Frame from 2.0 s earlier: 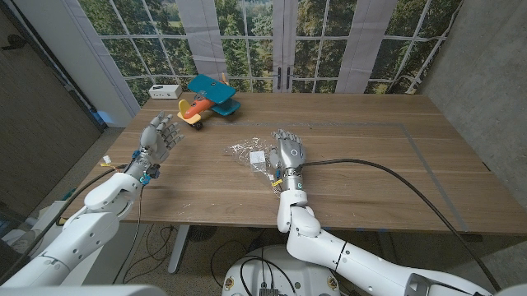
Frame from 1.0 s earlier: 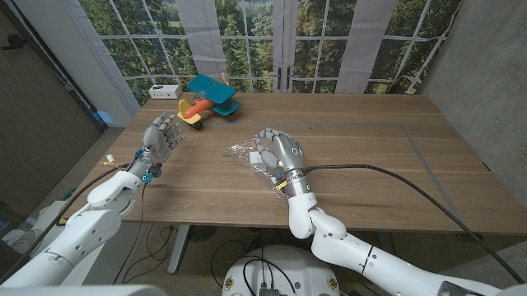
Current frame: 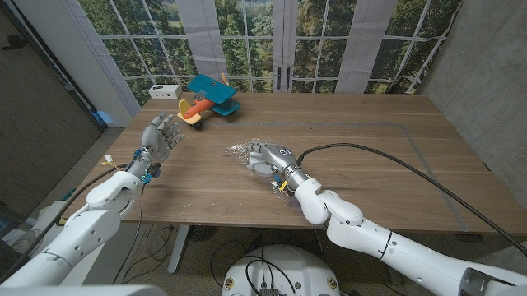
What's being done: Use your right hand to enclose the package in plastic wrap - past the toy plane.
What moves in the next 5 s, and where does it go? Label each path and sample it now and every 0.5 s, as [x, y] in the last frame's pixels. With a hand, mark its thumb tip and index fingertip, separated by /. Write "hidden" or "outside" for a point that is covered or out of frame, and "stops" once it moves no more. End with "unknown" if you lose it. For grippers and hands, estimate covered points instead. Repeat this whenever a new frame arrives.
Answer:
left robot hand: [163, 113]/[173, 115] [164, 113]/[174, 115] [165, 113]/[175, 115] [166, 113]/[175, 114] [161, 115]/[171, 118] [156, 118]/[166, 120] stops
right robot hand: [246, 165]/[247, 150] [247, 165]/[248, 147] [247, 165]/[249, 145] [248, 164]/[249, 143] [238, 161]/[237, 142] [231, 158]/[230, 143] [229, 158]/[228, 144] [230, 157]/[229, 145] [231, 157]/[230, 146] [233, 154]/[235, 142] [231, 151]/[235, 140]

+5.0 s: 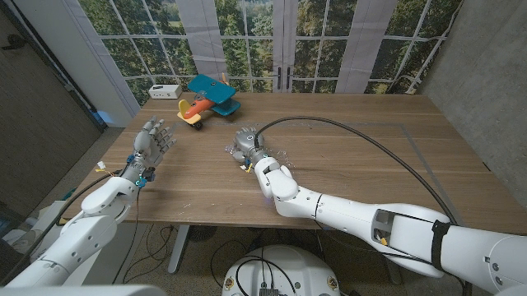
clear plastic wrap: [260, 163] [263, 164] [263, 164] [266, 167] [268, 170] stops
left robot hand: [155, 117]/[164, 120] [156, 116]/[165, 119] [160, 115]/[169, 118] [166, 114]/[175, 115] [173, 111]/[181, 113] [176, 108]/[185, 111] [175, 108]/[184, 112] [174, 109]/[182, 113] [172, 111]/[180, 114] stops
right robot hand: [231, 151]/[235, 140] [235, 154]/[235, 140] [237, 148]/[240, 136] [247, 145]/[248, 132] [255, 146]/[257, 136] [258, 149]/[262, 139] [253, 152]/[258, 135] [248, 154]/[252, 132] [242, 153]/[240, 131] [239, 152]/[235, 131] [237, 155]/[230, 135]

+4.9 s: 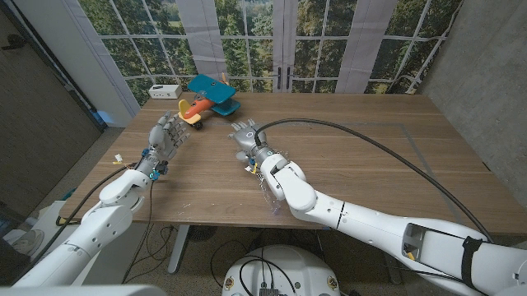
left robot hand: [169, 113]/[178, 114] [167, 113]/[176, 115] [168, 113]/[177, 115] [170, 112]/[179, 114] [174, 109]/[183, 112] [177, 107]/[186, 111] [178, 107]/[188, 111] [182, 106]/[191, 109] [184, 104]/[194, 108] [187, 104]/[197, 107] [190, 103]/[199, 106]
right robot hand: [236, 155]/[230, 135] [238, 153]/[232, 135] [243, 148]/[240, 131] [247, 142]/[246, 130] [257, 139]/[257, 129] [262, 140]/[264, 132] [263, 149]/[265, 140] [265, 159]/[269, 144] [264, 164]/[271, 143] [266, 159]/[273, 137] [270, 159]/[278, 140]

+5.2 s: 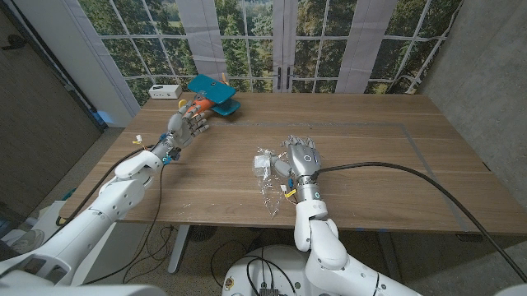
clear plastic wrap: [273, 178] [273, 178] [273, 178] [273, 178] [273, 178] [273, 178] [272, 177] [270, 173] [268, 167] [265, 164] [264, 163]
left robot hand: [190, 102]/[200, 106] [193, 100]/[203, 105] [196, 98]/[206, 104] stops
right robot hand: [273, 160]/[282, 144] [278, 168]/[286, 156] [281, 182]/[288, 164] [284, 195]/[288, 174] [288, 202]/[285, 185] [288, 206]/[280, 189] [283, 203]/[278, 191] [277, 193]/[276, 184] [274, 177]/[274, 169] [271, 163]/[271, 157] [271, 154]/[267, 150]

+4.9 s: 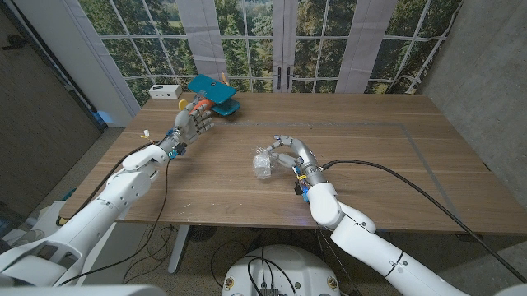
right robot hand: [271, 155]/[267, 150] [270, 153]/[266, 150] [269, 151]/[264, 149] [270, 151]/[265, 148] [273, 154]/[268, 149] [276, 153]/[271, 146] [275, 141]/[273, 134] [262, 146]/[261, 135] [248, 152]/[249, 136] [242, 165]/[242, 146] [243, 170]/[246, 152]

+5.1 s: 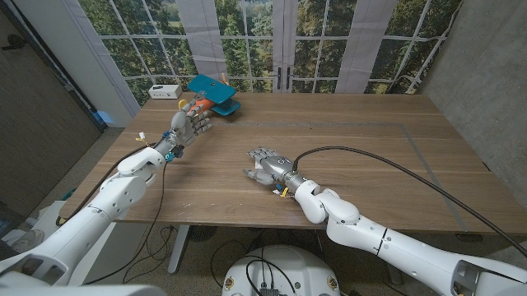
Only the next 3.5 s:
right robot hand: [243, 171]/[247, 153] [244, 172]/[247, 153] [244, 167]/[248, 149] [244, 159]/[248, 142] [248, 147]/[252, 133] [261, 135]/[262, 126] [276, 126]/[275, 118] [289, 118]/[285, 113]

